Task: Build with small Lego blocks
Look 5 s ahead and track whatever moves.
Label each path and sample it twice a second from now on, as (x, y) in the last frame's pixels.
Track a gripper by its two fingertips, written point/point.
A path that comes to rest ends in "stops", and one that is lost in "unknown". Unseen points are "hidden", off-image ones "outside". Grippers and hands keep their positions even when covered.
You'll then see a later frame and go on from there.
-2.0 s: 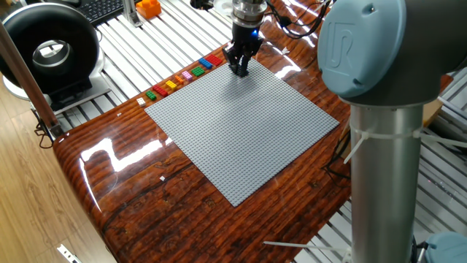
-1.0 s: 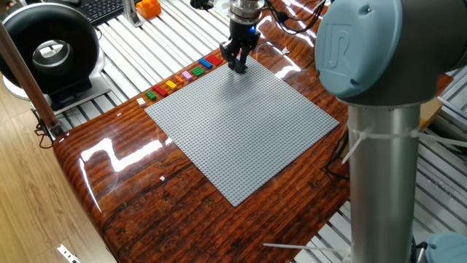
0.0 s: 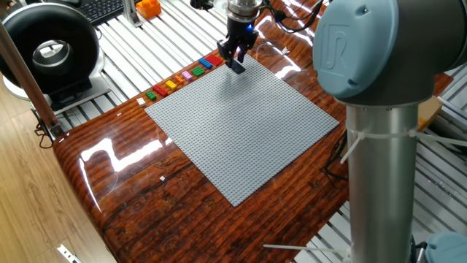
gripper: (231, 63)/(237, 61) (233, 61)/(236, 60) (233, 59)/(235, 59) (231, 59)/(232, 59) (230, 60)/(230, 59) (230, 60)/(230, 60) (235, 58)/(235, 58) (236, 51)/(236, 51) (237, 51)/(244, 48) (242, 55)/(244, 54) (244, 55)/(245, 55)

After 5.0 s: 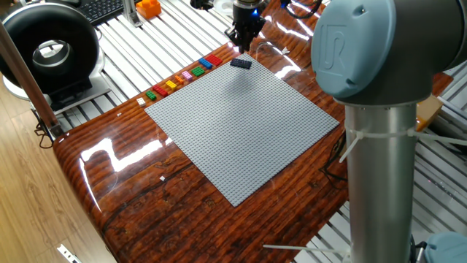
gripper: (239, 52)/(245, 49) (243, 56)/(244, 55) (244, 55)/(244, 55) (244, 56)/(244, 55) (245, 56)/(245, 56) (244, 57)/(244, 57) (243, 58)/(243, 58) (242, 59)/(243, 58) stops

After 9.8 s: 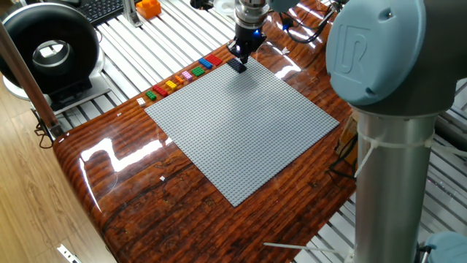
gripper: (242, 58)/(242, 58) (237, 56)/(237, 56) (229, 52)/(229, 52) (222, 49)/(223, 49) (220, 51)/(221, 51) (220, 55)/(221, 55) (221, 57)/(222, 57) (223, 59)/(223, 59) (224, 59)/(225, 59) (226, 56)/(227, 56) (227, 55)/(227, 55)

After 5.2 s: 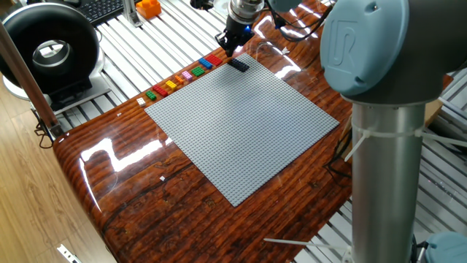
gripper: (227, 55)/(227, 55) (227, 55)/(227, 55) (227, 55)/(227, 55) (228, 57)/(228, 57) (229, 58)/(230, 58) (232, 55)/(232, 54) (239, 51)/(239, 51) (249, 51)/(249, 51) (253, 50)/(253, 50) (251, 50)/(251, 50) (248, 50)/(249, 50)

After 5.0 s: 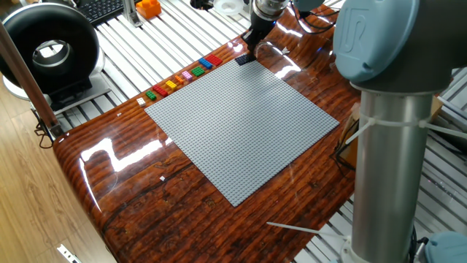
gripper: (249, 50)/(249, 50) (247, 50)/(247, 50) (248, 49)/(248, 49) (247, 51)/(248, 51) (249, 56)/(249, 55) (250, 58)/(251, 58) (252, 59)/(253, 59) (251, 60)/(252, 60) (246, 62)/(251, 60) (243, 62)/(254, 57) (236, 62)/(245, 55)

